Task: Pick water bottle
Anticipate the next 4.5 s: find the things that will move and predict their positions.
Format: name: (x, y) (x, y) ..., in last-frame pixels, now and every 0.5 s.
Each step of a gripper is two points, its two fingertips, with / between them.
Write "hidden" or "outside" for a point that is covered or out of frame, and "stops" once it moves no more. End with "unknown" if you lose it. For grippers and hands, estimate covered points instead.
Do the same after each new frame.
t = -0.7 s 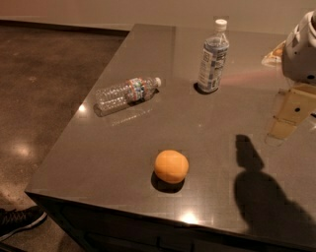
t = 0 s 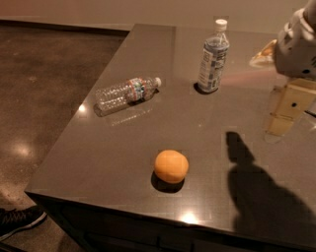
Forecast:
robot gripper: (271, 140)/(253, 63) (237, 132)/(213, 63) (204, 123)/(180, 62) (177, 117)/(154, 62) (156, 114)/(138, 63) (142, 113)/(128, 66) (138, 110)/(126, 71) (135, 106)/(127, 80) (134, 100)/(129, 82) (135, 97)/(130, 79)

